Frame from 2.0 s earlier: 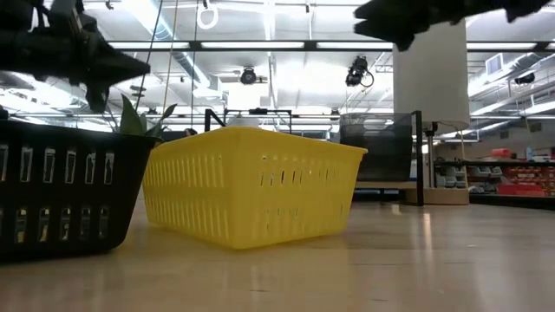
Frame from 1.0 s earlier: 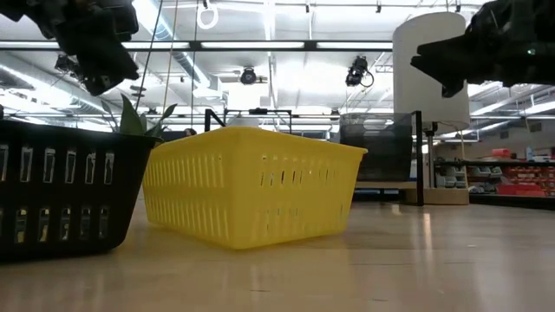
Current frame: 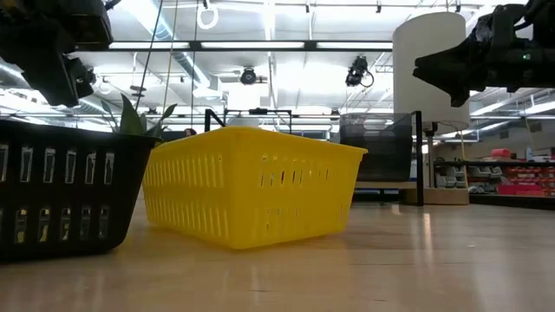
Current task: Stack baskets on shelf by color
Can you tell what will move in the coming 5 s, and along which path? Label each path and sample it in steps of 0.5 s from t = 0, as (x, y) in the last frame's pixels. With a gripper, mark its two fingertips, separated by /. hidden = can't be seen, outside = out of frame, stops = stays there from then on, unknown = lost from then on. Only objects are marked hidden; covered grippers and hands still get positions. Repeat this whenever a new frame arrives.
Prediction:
yellow plastic basket: (50, 192) (50, 192) (50, 192) (50, 192) (50, 192) (52, 168) (90, 131) (180, 128) (194, 153) (191, 161) (196, 168)
robot's left gripper: (75, 106)/(71, 99) (54, 110)/(47, 102) (30, 132)/(9, 121) (15, 158)/outside (20, 180)/outside outside (31, 101)/(31, 101) (135, 128)/(134, 128) (150, 150)/(147, 151) (162, 145)/(144, 149) (184, 121)/(168, 125)
robot's right gripper: (414, 63)/(411, 72) (422, 83)/(419, 92) (420, 101)/(416, 110) stops

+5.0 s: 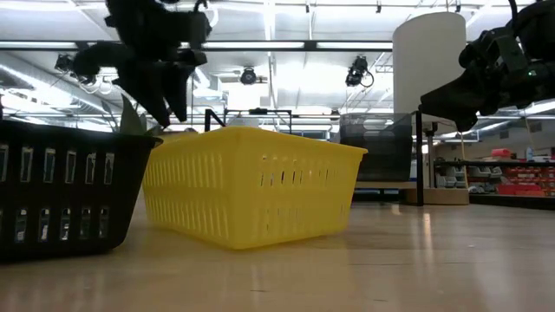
yellow plastic basket: (250, 185) (250, 185) (250, 185) (250, 185) (250, 185) (259, 187) (262, 187) (262, 187) (270, 185) (271, 151) (235, 109)
yellow plastic basket: (196, 168) hidden hidden hidden hidden (203, 182) stops
robot's left gripper: (184, 121)/(168, 125) (200, 109)/(191, 107) (198, 142)/(196, 136) (242, 109)/(234, 94) (209, 131)/(209, 122) (249, 181)/(247, 181) (272, 121)/(272, 120) (290, 113)/(304, 93) (285, 193)/(295, 192) (254, 179)/(254, 179) (207, 101)/(207, 101)
robot's right gripper: (419, 100)/(416, 109) (419, 100)/(416, 109) (419, 99)/(416, 107) (419, 97)/(415, 106) (418, 96)/(415, 105) (418, 94)/(414, 103) (418, 94)/(414, 103) (417, 93)/(414, 102) (416, 90)/(413, 99) stops

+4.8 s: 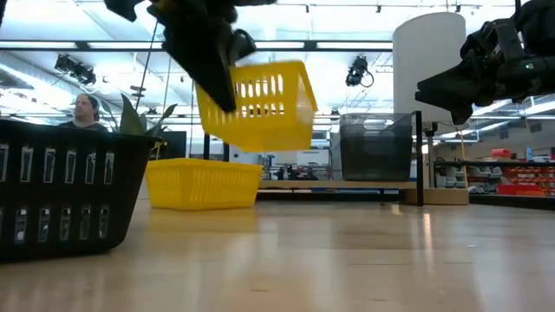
yellow plastic basket: (257, 106) (202, 113) (203, 141) (199, 151) (196, 159) (196, 159) (196, 160) (196, 161) (196, 163) (195, 175) (194, 178)
robot's left gripper: (230, 109)/(230, 109) (176, 122)/(176, 122) (171, 147)/(168, 148) (176, 144)/(162, 149) (201, 112)/(194, 112) (187, 104)/(179, 104) (174, 145)/(157, 151) (156, 148)/(155, 149) (173, 145)/(171, 146) (190, 143)/(178, 143) (183, 187)/(175, 191)

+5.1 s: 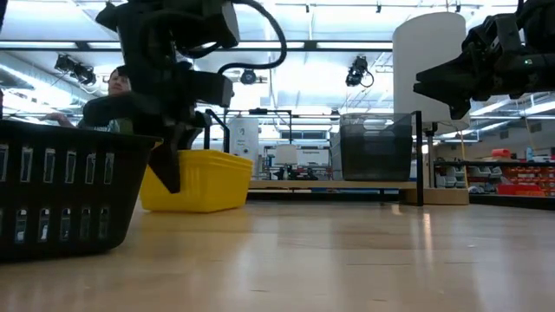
yellow plastic basket: (193, 178) (197, 172) (232, 133) (245, 129) (252, 127) (298, 126) (301, 149) (304, 159) (308, 157) stops
yellow plastic basket: (193, 182) (197, 177) (232, 136) (245, 133) (253, 130) (299, 128) (302, 151) (304, 160) (308, 159) stops
yellow plastic basket: (193, 186) (197, 182) (233, 140) (246, 136) (254, 133) (300, 131) (302, 154) (304, 163) (308, 161) stops
robot's left gripper: (184, 188)/(178, 191) (194, 181)/(193, 181) (237, 135)/(236, 135) (251, 133)/(251, 133) (260, 130)/(260, 131) (313, 127)/(313, 127) (309, 152)/(310, 152) (321, 145)/(323, 147) (325, 149)/(326, 151) (327, 144)/(329, 147) (325, 119)/(329, 122)

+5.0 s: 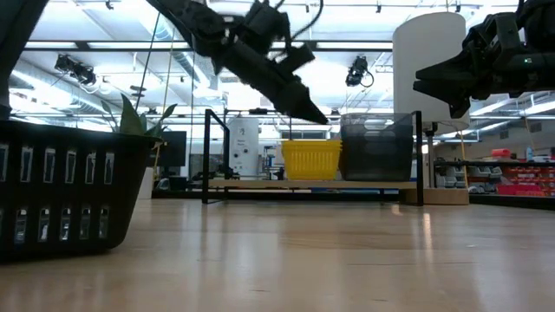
black plastic basket: (57, 191) (57, 191) (57, 191) (57, 191) (57, 191) (57, 191) (57, 191) (58, 191) (62, 191) (75, 191) (88, 191)
robot's left gripper: (325, 119)/(329, 122) (257, 121)/(256, 119) (168, 83)/(161, 79) outside outside outside outside outside outside outside outside

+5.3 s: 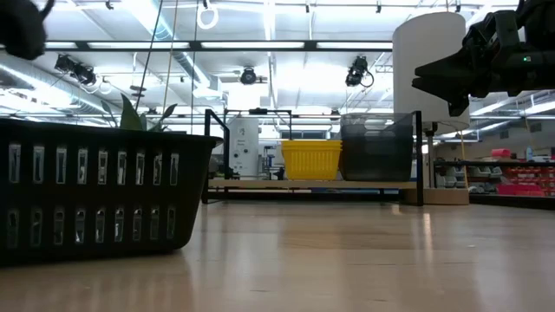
black plastic basket: hidden hidden (87, 42) (89, 132) (89, 150) (89, 168) (89, 174) stops
robot's left gripper: outside (30, 88)/(29, 85) (110, 107)/(110, 104) (113, 144)/(111, 136) (63, 128)/(55, 101) outside outside outside outside outside (80, 53)/(79, 51)

